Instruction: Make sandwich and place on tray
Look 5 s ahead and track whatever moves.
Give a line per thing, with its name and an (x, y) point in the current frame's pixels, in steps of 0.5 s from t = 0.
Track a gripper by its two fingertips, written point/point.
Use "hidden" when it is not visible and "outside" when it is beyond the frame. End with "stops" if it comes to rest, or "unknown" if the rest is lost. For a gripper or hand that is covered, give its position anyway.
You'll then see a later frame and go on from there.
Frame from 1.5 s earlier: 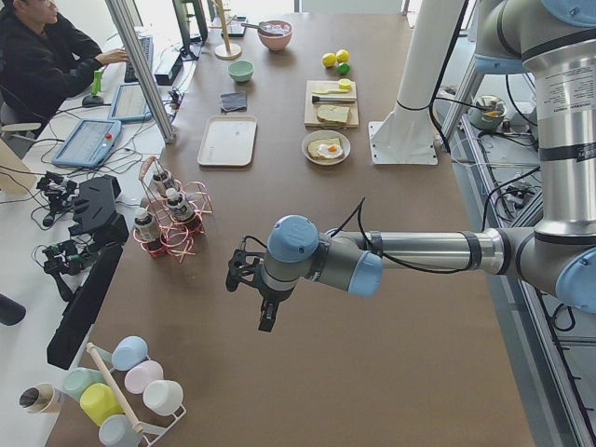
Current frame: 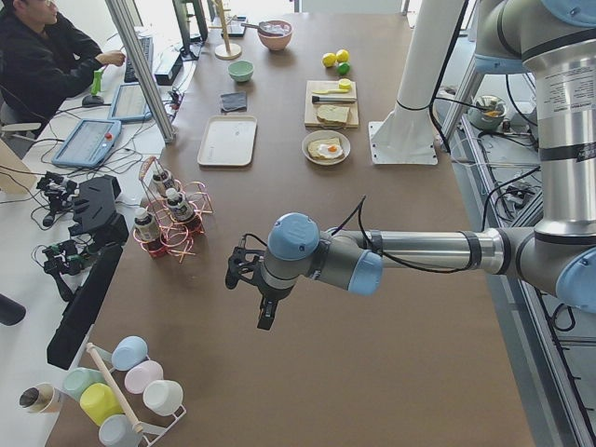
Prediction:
robot's left gripper: (263, 322)/(270, 288) (262, 321)/(270, 287) (261, 320)/(269, 286) (260, 319)/(268, 285) (260, 318)/(268, 285) (260, 318)/(268, 285) (259, 315)/(267, 282) (259, 314)/(268, 281) (254, 300)/(263, 268) (250, 255)/(255, 226) (264, 213)/(264, 186)
robot's right gripper: (292, 2)/outside (292, 2)/outside (292, 2)/outside (292, 2)/outside (292, 3)/outside (293, 3)/outside (293, 3)/outside (293, 2)/outside (287, 7)/(284, 1) (282, 19)/(280, 14) (287, 42)/(287, 40)

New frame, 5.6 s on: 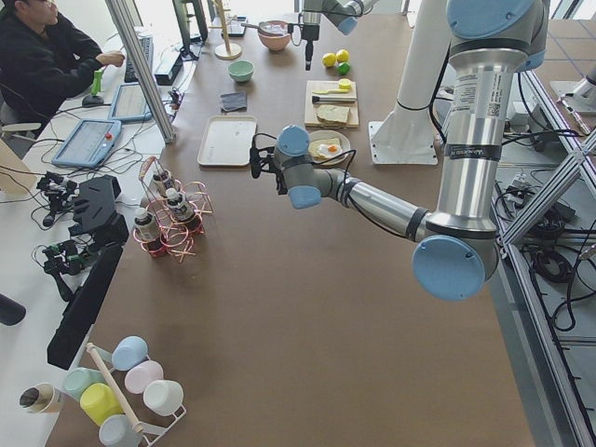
bread slice: (332, 114) (332, 114) (332, 114) (332, 114) (333, 113) (333, 112) (327, 104) (323, 109) (320, 122) (322, 129) (325, 136)
robot's right gripper: (307, 71)/(308, 68) (323, 89)/(323, 85) (332, 101)/(331, 95) (336, 108)/(336, 104) (337, 110)/(337, 106) (335, 108)/(335, 108) (330, 98)/(330, 98) (325, 104)/(325, 104) (322, 117)/(322, 117) (321, 125)/(321, 125) (325, 131)/(325, 130)

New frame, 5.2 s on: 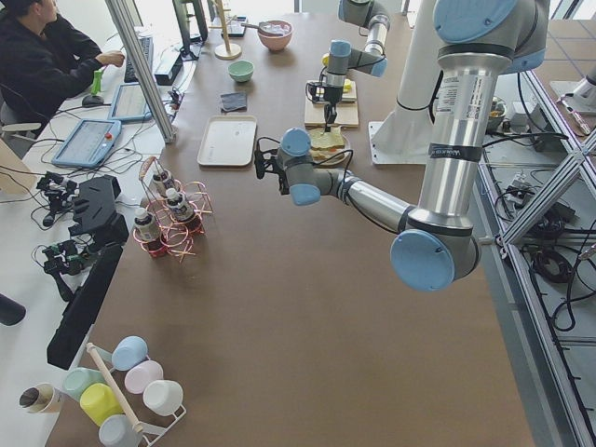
robot's left gripper: (281, 190)/(278, 167) (281, 190)/(278, 167) (281, 191)/(278, 168) (280, 188)/(278, 165) (289, 182)/(287, 159) (306, 173)/(305, 151) (322, 168)/(321, 151) (329, 169)/(328, 155) (328, 171)/(328, 159) (328, 168)/(328, 162) (327, 164)/(327, 163)
robot's right gripper: (327, 132)/(326, 132) (328, 135)/(327, 134) (327, 136)/(325, 133) (323, 127)/(319, 121) (308, 108)/(306, 103) (293, 91)/(294, 88) (289, 87)/(290, 84) stops

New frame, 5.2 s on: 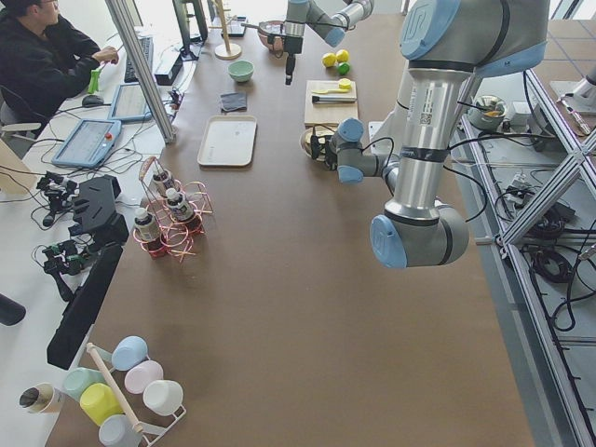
bread slice: (322, 139) (291, 131) (259, 123) (233, 125) (224, 131) (224, 135) stops
white plate with egg toast: (324, 143) (293, 135) (262, 127) (236, 128) (227, 134) (226, 138) stops
robot's left gripper: (325, 162)/(325, 162) (307, 149)/(307, 148) (278, 141)/(277, 140) (249, 141)/(248, 140) (241, 148)/(241, 147) (243, 153)/(240, 150) (242, 154)/(234, 144) (250, 153)/(239, 137) (267, 161)/(257, 142) (257, 202)/(254, 181) (238, 270)/(244, 244)
robot's right gripper: (288, 86)/(289, 82) (288, 85)/(289, 82) (287, 85)/(289, 82) (286, 84)/(287, 81) (285, 84)/(287, 81) (285, 84)/(286, 80) (283, 82)/(285, 79) (279, 79)/(282, 75) (270, 65)/(271, 58) (269, 34)/(266, 22) (284, 8)/outside

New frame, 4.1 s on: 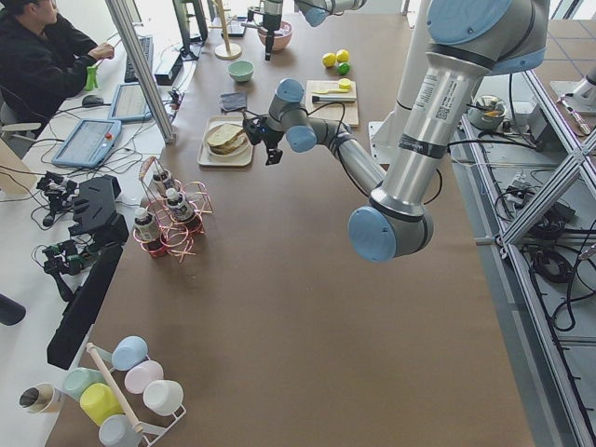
robot's left gripper: (267, 165)/(257, 146) (254, 214)/(252, 193) (237, 284)/(245, 256) (258, 342)/(266, 306) (273, 347)/(279, 311) (270, 334)/(275, 297) (268, 327)/(271, 291) (263, 324)/(268, 289) stops
robot's right gripper: (268, 61)/(269, 53) (270, 27)/(267, 16) (287, 5)/outside (305, 2)/outside (303, 4)/outside (302, 5)/outside (301, 4)/outside (298, 3)/outside (297, 1)/outside stops

